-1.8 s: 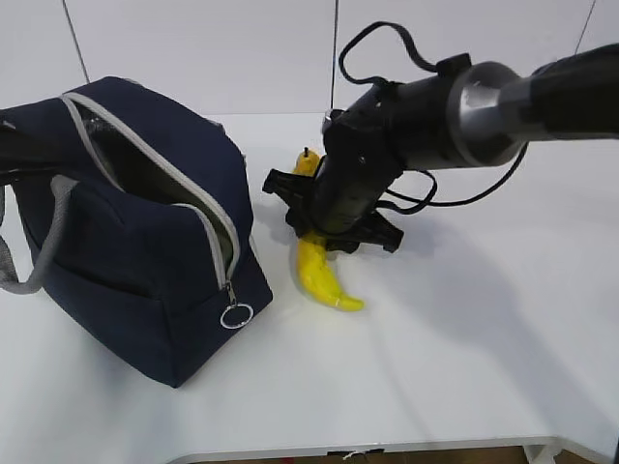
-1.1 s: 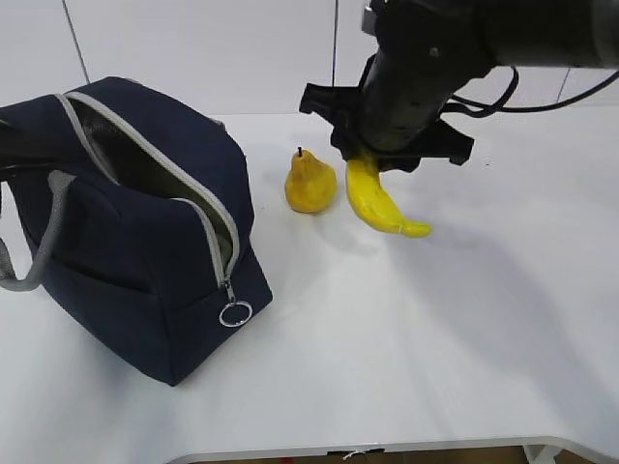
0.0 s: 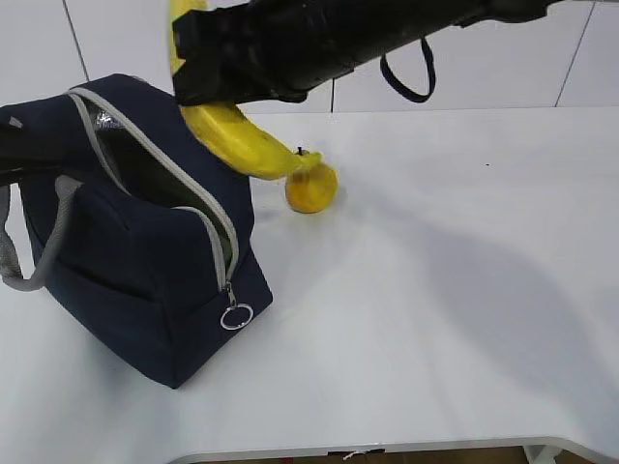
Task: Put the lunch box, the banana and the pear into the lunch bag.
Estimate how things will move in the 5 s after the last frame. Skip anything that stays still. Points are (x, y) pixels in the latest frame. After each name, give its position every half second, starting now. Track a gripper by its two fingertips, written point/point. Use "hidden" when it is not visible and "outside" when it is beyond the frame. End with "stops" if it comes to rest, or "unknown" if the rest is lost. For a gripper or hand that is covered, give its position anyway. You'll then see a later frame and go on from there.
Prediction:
yellow banana: (221, 111) (154, 122) (150, 150) (161, 159) (168, 160) (174, 169) (178, 186) (183, 202) (162, 210) (155, 211) (155, 211)
robot's right gripper: (175, 92)/(209, 92) (102, 102)/(134, 97) (119, 154)/(147, 146) (111, 197)/(139, 184) (128, 179)/(160, 171) (119, 159)/(156, 156) (102, 183)/(139, 175) (113, 209)/(147, 198) (98, 200)/(147, 178) (100, 136)/(151, 113) (109, 118)/(155, 89)

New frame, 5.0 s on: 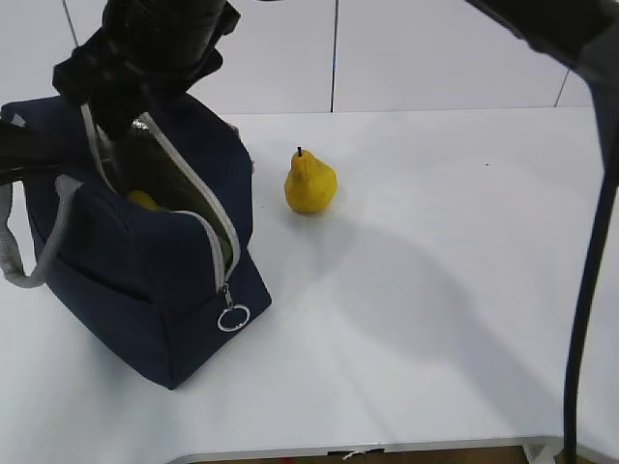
robot's right gripper: (108, 125)/(154, 97) (112, 46)/(160, 16) (199, 37)/(245, 15) (237, 72)/(280, 49) (281, 133)/(322, 107) (298, 183)/(338, 155) (306, 157)/(350, 135) (302, 148)/(346, 125) (299, 170)/(340, 147) (309, 156)/(349, 140) (285, 144)/(320, 124)

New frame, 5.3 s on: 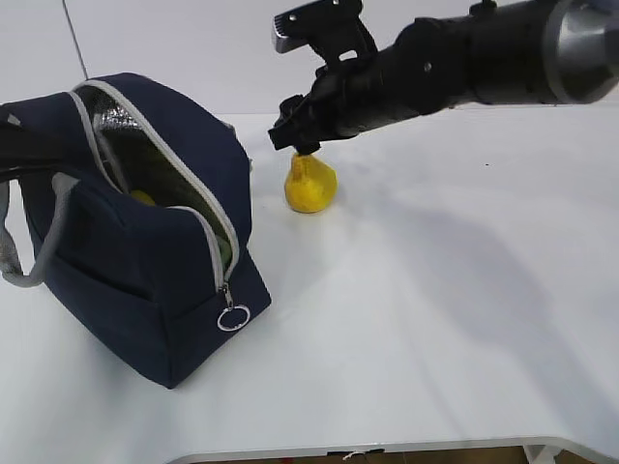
yellow pear: (310, 184) (310, 184) (310, 184) (310, 184) (310, 184) (310, 184) (310, 184) (310, 184) (311, 184) (313, 181) (318, 168)
robot's right gripper: (280, 135)/(315, 115) (275, 133)/(307, 114) (287, 150)/(322, 126) (282, 168)/(321, 140) (279, 168)/(316, 141) (279, 176)/(314, 150) (281, 179)/(313, 155) (286, 175)/(310, 157) (291, 172)/(309, 158) (297, 174)/(315, 159) (303, 173)/(321, 159)

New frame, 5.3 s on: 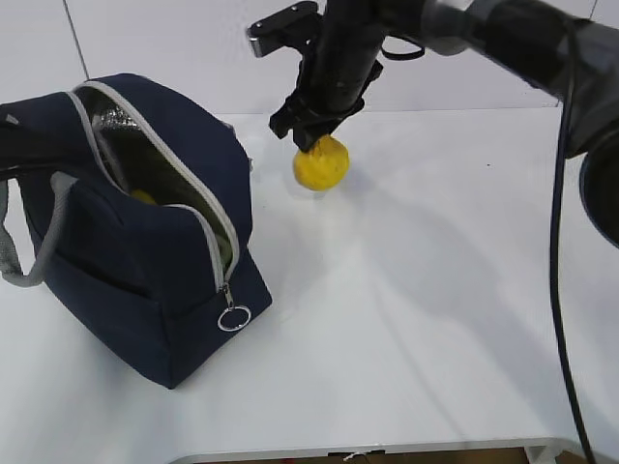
yellow pear: (320, 160) (291, 107) (252, 51) (184, 65) (116, 78) (129, 143) (145, 178) (166, 194) (180, 193) (210, 193) (209, 194)
navy zippered lunch bag: (141, 226) (141, 226) (141, 226) (141, 226) (141, 226) (141, 226) (141, 226) (141, 226) (141, 226) (160, 201) (160, 200)
robot's left gripper: (57, 152)/(57, 152) (53, 148)/(53, 148) (52, 148)/(53, 148) (52, 148)/(53, 148) (53, 148)/(54, 148) (54, 149)/(55, 149) (55, 150)/(55, 149) (55, 150)/(55, 149) (55, 149)/(55, 149) (70, 105)/(70, 105) (69, 105)/(69, 104)
robot's right gripper: (300, 143)/(318, 129) (290, 86)/(312, 74) (235, 12)/(262, 9) (134, 0)/outside (92, 32)/(122, 23) (102, 117)/(124, 101) (121, 160)/(136, 141) (119, 169)/(139, 144) (104, 108)/(127, 81) (175, 101)/(197, 73) (243, 73)/(275, 55)

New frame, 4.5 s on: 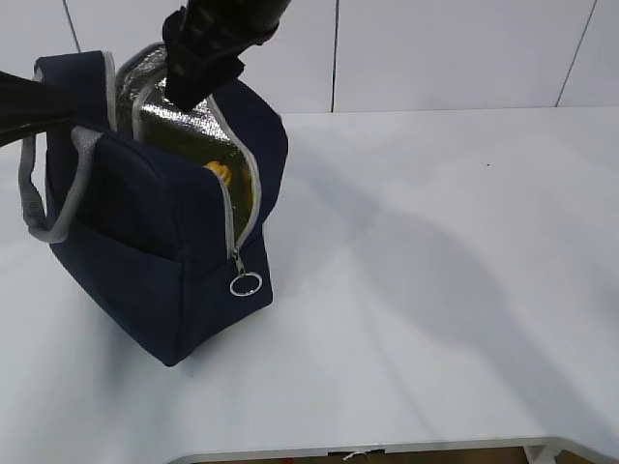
yellow pear: (211, 193) (209, 194) (207, 195) (207, 195) (207, 195) (208, 195) (240, 189) hidden hidden hidden hidden
navy zippered lunch bag: (161, 200) (159, 200) (158, 199) (158, 199) (157, 199) (158, 196) (195, 171) (295, 169) (349, 182) (353, 187) (352, 189)
robot's left gripper: (70, 105)/(70, 105) (69, 105)/(69, 104) (65, 104)/(66, 104) (65, 104)/(66, 104) (65, 104)/(65, 103) (64, 98)/(64, 98) (109, 69)/(109, 69) (241, 71)/(241, 71) (314, 93)/(314, 93) (323, 102)/(324, 102) (312, 100)/(312, 100)
robot's right gripper: (177, 102)/(199, 74) (245, 72)/(277, 55) (256, 63)/(286, 63) (236, 94)/(263, 93) (232, 98)/(240, 97) (235, 95)/(236, 95) (266, 90)/(267, 90) (335, 86)/(336, 86) (411, 102)/(413, 102) (414, 86)/(416, 85) (417, 100)/(418, 100)

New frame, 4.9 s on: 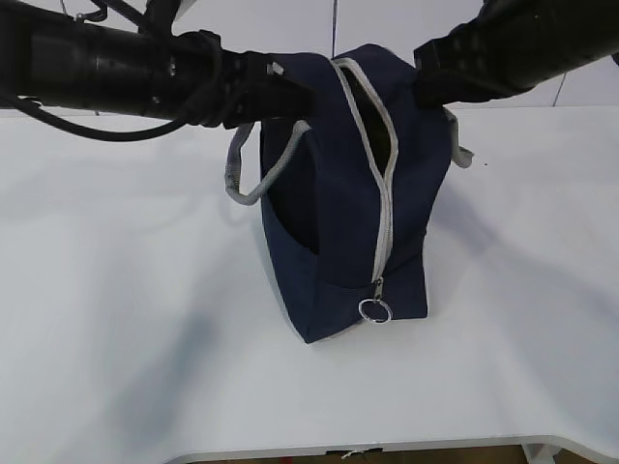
navy zippered lunch bag: (351, 188) (354, 192) (356, 194) (357, 195) stops
robot's left gripper: (313, 102)/(313, 102) (315, 105)/(315, 105) (318, 107)/(318, 107) (318, 107)/(318, 107) (318, 107)/(318, 107) (318, 107)/(318, 107) (318, 107)/(318, 107) (318, 107)/(318, 107) (318, 107)/(318, 107) (319, 114)/(320, 114) (290, 101)/(317, 107)
robot's right gripper: (414, 93)/(416, 93) (428, 104)/(430, 104) (420, 99)/(437, 98) (411, 87)/(443, 83) (449, 72)/(480, 61) (476, 208)/(500, 179) (495, 347)/(503, 293) (495, 388)/(490, 322) (454, 376)/(452, 322) (450, 374)/(447, 322) (448, 377)/(445, 324)

